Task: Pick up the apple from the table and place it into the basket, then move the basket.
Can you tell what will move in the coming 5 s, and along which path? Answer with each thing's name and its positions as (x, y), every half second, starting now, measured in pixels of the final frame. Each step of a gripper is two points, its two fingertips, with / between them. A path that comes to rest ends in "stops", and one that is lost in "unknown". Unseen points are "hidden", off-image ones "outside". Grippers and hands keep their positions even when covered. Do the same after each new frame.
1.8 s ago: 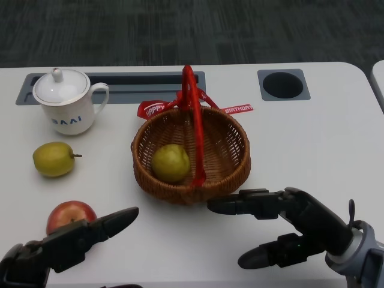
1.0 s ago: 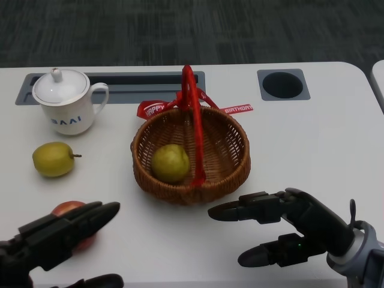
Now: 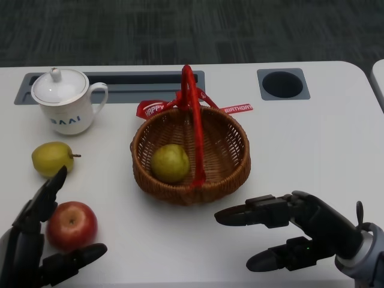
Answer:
red apple: (72, 226) (69, 222) (80, 212) (103, 193) (119, 154) (138, 127) (159, 123) (196, 144) (215, 148) (214, 145) (215, 144)
wicker basket with red handle: (191, 148) (191, 148) (191, 148) (191, 148) (191, 148) (192, 147) (190, 146) (191, 142) stops
round green pear: (170, 163) (170, 163) (170, 163) (170, 163) (170, 163) (170, 163) (169, 164) (171, 155) stops
left gripper: (65, 168)/(106, 247) (54, 172)/(103, 235) (62, 167)/(113, 223) (91, 145)/(137, 210) (113, 98)/(155, 182) (136, 77)/(165, 151) (163, 81)/(178, 147) (168, 84)/(189, 148) (170, 65)/(195, 140) (172, 87)/(184, 162) (147, 120)/(150, 196)
right gripper: (215, 217)/(247, 265) (217, 215)/(249, 264) (217, 215)/(251, 263) (216, 218)/(249, 263) (211, 221)/(245, 266) (212, 232)/(246, 276) (214, 238)/(247, 282) (216, 239)/(248, 283) (218, 231)/(250, 274) (235, 191)/(265, 227) (224, 151)/(259, 191)

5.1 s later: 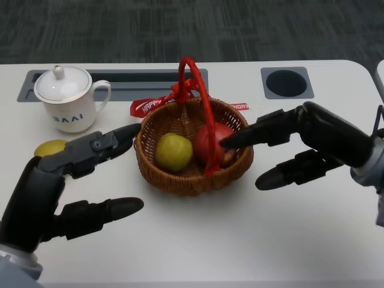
red apple: (215, 144) (213, 147) (211, 149) (209, 148) (209, 146) (210, 144) (208, 145) (230, 128) (268, 107) (291, 106) (287, 111)
wicker basket with red handle: (193, 140) (191, 139) (190, 139) (188, 139) (189, 140) (190, 140) (189, 141) (210, 124) (254, 100) (284, 94) (284, 96)
round green pear: (173, 152) (172, 151) (170, 150) (168, 150) (172, 155) (179, 164) (181, 170) (200, 150) (237, 119) (266, 104) (264, 103)
left gripper: (141, 126)/(143, 203) (138, 140)/(139, 214) (138, 147)/(138, 221) (141, 147)/(141, 220) (144, 142)/(145, 215) (146, 134)/(150, 207) (146, 127)/(152, 200) (145, 141)/(152, 217) (151, 176)/(158, 257) (172, 257)/(174, 287) (181, 245)/(180, 287)
right gripper: (220, 143)/(256, 184) (215, 133)/(250, 177) (210, 135)/(246, 176) (207, 154)/(244, 185) (205, 165)/(243, 190) (203, 171)/(242, 193) (205, 173)/(241, 193) (223, 149)/(250, 170) (255, 115)/(270, 142) (279, 96)/(282, 129) (272, 91)/(278, 128)

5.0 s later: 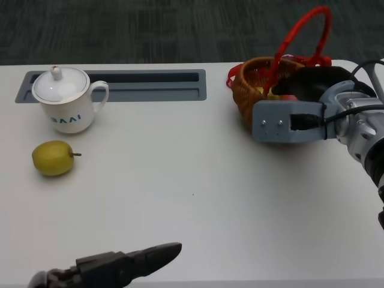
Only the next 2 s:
wicker basket with red handle: (284, 96) (281, 98) (279, 100) stops
round green pear: (264, 103) (262, 110) (260, 114) stops
left gripper: (181, 245)/(180, 287) (158, 202)/(156, 262) (143, 170)/(141, 241) (136, 160)/(134, 231) (120, 158)/(118, 226)
right gripper: (272, 91)/(278, 128) (264, 77)/(264, 123) (273, 72)/(273, 122) (294, 88)/(300, 140) (295, 114)/(303, 182)

